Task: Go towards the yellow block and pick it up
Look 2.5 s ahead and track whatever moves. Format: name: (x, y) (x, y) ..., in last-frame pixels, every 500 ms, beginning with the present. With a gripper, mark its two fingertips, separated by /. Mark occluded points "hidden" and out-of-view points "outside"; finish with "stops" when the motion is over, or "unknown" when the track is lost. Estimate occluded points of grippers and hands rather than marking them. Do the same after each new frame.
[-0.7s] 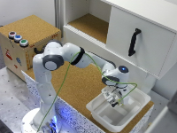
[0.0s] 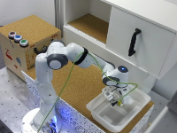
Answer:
yellow block: (119, 103) (119, 102) hidden hidden hidden (94, 83)
gripper: (123, 103)/(118, 95) (122, 101)/(119, 97) (121, 101)/(120, 98) (116, 99)/(114, 96) (108, 89)/(105, 86) (94, 79)/(91, 77)

